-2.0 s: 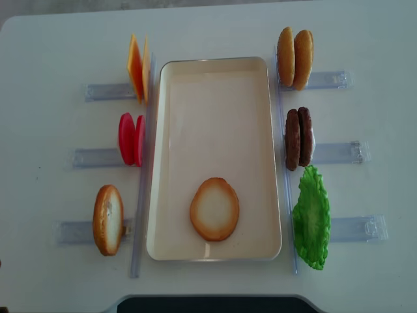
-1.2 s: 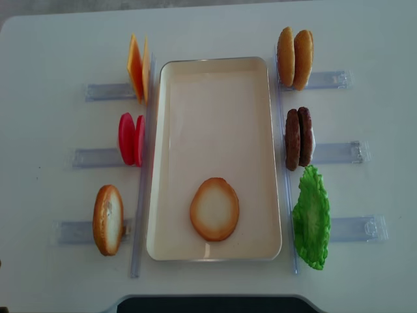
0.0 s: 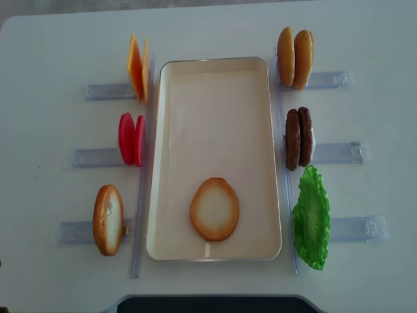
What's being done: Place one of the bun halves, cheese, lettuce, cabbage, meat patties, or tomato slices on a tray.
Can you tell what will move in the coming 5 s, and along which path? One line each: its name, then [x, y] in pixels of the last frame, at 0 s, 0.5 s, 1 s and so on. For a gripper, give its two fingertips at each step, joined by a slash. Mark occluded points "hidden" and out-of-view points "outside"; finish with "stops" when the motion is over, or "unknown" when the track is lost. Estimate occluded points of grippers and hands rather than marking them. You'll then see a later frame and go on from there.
black robot gripper: outside outside outside outside outside [385, 230]/[404, 244] [348, 232]/[368, 242] [332, 223]/[350, 230] [319, 218]/[336, 222] [313, 214]/[329, 218] [307, 210]/[322, 214]

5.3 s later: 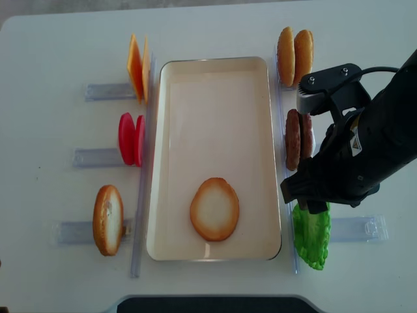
green lettuce leaf: [312, 213] [312, 213] [307, 213] [305, 213] [305, 213] [302, 189] [287, 172] [240, 184] [206, 165] [182, 180] [178, 181]
black robot gripper: [303, 207]/[318, 211] [300, 213]/[314, 216] [302, 206]/[310, 208] [303, 202]/[308, 204] [304, 203]/[309, 205] [303, 179]/[308, 181] [291, 163]/[296, 166] [248, 175]/[252, 179] [213, 155]/[216, 160] [183, 170]/[186, 174] [185, 171]/[187, 176]

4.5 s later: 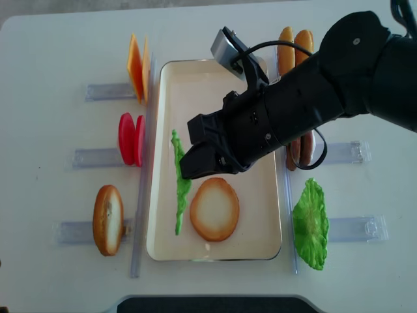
green lettuce leaf: [182, 182] [177, 181] [189, 185] [189, 192] [190, 199] [186, 207] [196, 205] [201, 207] [203, 210] [204, 211] [209, 208]
black robot gripper: [182, 171]/[185, 175] [185, 171]/[188, 176] [201, 176]/[203, 181] [199, 183]/[202, 188] [196, 190]/[198, 195] [192, 197]/[194, 202] [204, 195]/[207, 200] [210, 197]/[213, 201] [214, 200]/[217, 204] [218, 200]/[220, 204] [224, 196]/[227, 201]

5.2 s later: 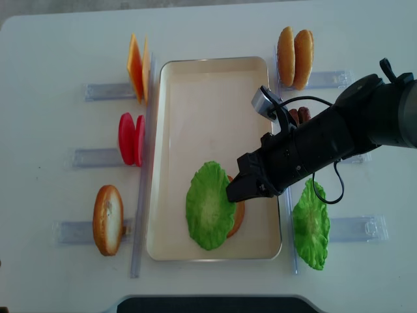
black robot gripper: [227, 194]/[230, 199] [227, 194]/[230, 199] [220, 195]/[241, 201] [224, 192]/[251, 196] [238, 176]/[270, 172] [274, 138]/[312, 129] [332, 97]/[376, 92] [408, 72]/[416, 72] outside outside outside

